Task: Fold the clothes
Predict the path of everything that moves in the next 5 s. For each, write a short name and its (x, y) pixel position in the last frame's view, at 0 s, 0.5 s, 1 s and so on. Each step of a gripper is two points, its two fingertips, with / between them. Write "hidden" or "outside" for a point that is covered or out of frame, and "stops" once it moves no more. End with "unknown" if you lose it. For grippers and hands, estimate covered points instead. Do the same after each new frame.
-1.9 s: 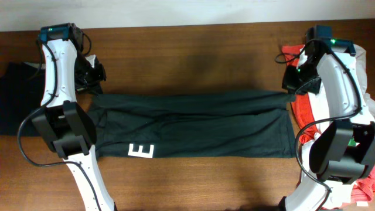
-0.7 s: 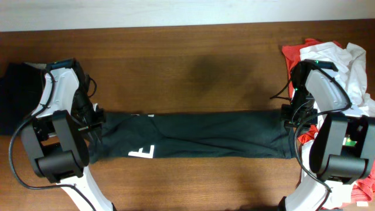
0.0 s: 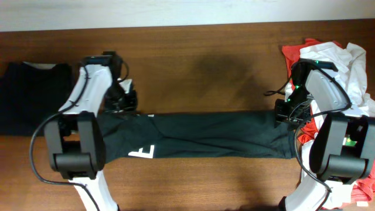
robot's left gripper: (127, 119)/(135, 118) (140, 114)/(150, 113) (139, 117)/(147, 116) (154, 117)/(154, 117) (144, 126)/(147, 126) (146, 127)/(149, 127) (120, 103)/(130, 101) (114, 103)/(126, 101) (113, 104)/(126, 101) (110, 105)/(124, 101) (102, 106)/(116, 102)
robot's right gripper: (275, 127)/(287, 130) (273, 129)/(287, 132) (273, 129)/(287, 132) (273, 129)/(287, 132) (273, 129)/(287, 132) (273, 128)/(287, 131) (281, 127)/(299, 132) (275, 133)/(293, 136) (280, 131)/(285, 132) (296, 132)/(297, 132) (260, 124)/(260, 124)

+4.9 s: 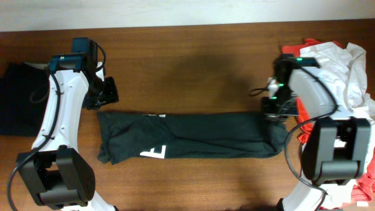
dark green T-shirt with white lettering: (191, 135) (177, 136) (174, 136) stops
robot's left gripper: (102, 106)/(116, 102) (103, 109)/(116, 105) (103, 109)/(116, 105) (103, 109)/(116, 105) (103, 109)/(116, 105) (103, 109)/(117, 105) (100, 112)/(119, 107) (100, 134)/(120, 133) (103, 135)/(121, 137) (99, 134)/(120, 135) (113, 136)/(126, 136)
robot's right gripper: (274, 124)/(274, 124) (223, 127)/(223, 127) (210, 129)/(210, 129) (192, 132)/(201, 131) (233, 127)/(241, 126) (208, 148)/(216, 146) (211, 141)/(220, 139) (252, 120)/(264, 121) (252, 120)/(264, 121) (256, 122)/(269, 123) (256, 123)/(270, 124)

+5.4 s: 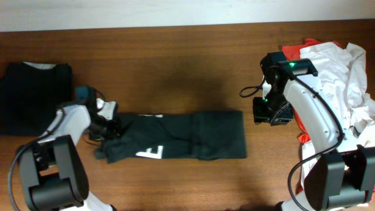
dark green T-shirt with white lettering: (171, 136) (143, 130) (160, 131) (177, 132) (178, 133) (178, 134) (179, 134) (179, 134) (179, 131) (181, 125) (179, 127)
robot's left gripper: (120, 136)/(122, 136) (98, 116)/(100, 116) (154, 116)/(156, 117) (173, 121)/(177, 122) (178, 122)/(181, 123) (195, 114)/(208, 117) (143, 96)/(158, 95) (148, 108)/(161, 108) (143, 132)/(155, 132) (148, 119)/(163, 119) (154, 114)/(165, 113)
robot's right gripper: (256, 124)/(270, 124) (258, 123)/(275, 124) (268, 121)/(285, 123) (268, 121)/(285, 123) (268, 122)/(285, 123) (268, 122)/(285, 123) (224, 123)/(237, 121) (199, 160)/(209, 155) (207, 146)/(218, 142) (225, 114)/(242, 112) (200, 126)/(212, 125)

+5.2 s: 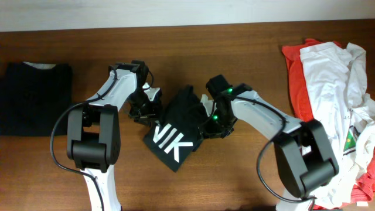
dark green T-shirt with white lettering: (178, 128) (185, 124) (186, 124) (180, 120) (133, 103) (71, 90) (52, 94) (37, 97) stops
robot's left gripper: (152, 125)/(163, 124) (153, 128)/(165, 126) (158, 97)/(177, 97) (182, 105)/(183, 105) (114, 82)/(115, 82) (58, 73)/(59, 73) (22, 73)/(22, 73) outside/(16, 84) (62, 62)/(93, 60) (98, 109)/(127, 107) (85, 121)/(121, 124)
robot's right gripper: (198, 139)/(209, 138) (210, 109)/(223, 107) (231, 102)/(247, 100) (234, 102)/(251, 101) (262, 102)/(280, 103) (265, 104)/(283, 105) (265, 104)/(283, 105) (266, 105)/(284, 106) (252, 102)/(279, 104) (252, 111)/(278, 113) (266, 116)/(297, 114)

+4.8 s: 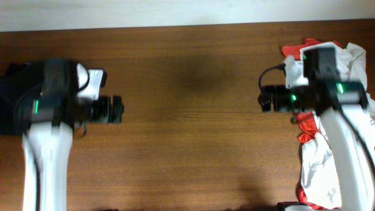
robot's left gripper: (92, 108)/(123, 109) (80, 136)/(119, 140) (79, 137)/(118, 142) (80, 138)/(118, 142) (80, 138)/(118, 142) (80, 138)/(119, 142) (80, 138)/(119, 142) (80, 138)/(119, 142) (94, 140)/(128, 142) (101, 131)/(133, 135) (97, 133)/(130, 136)
robot's right gripper: (259, 100)/(288, 99) (274, 129)/(308, 127) (273, 128)/(306, 126) (273, 138)/(308, 133) (264, 125)/(297, 120) (259, 131)/(290, 125) stops

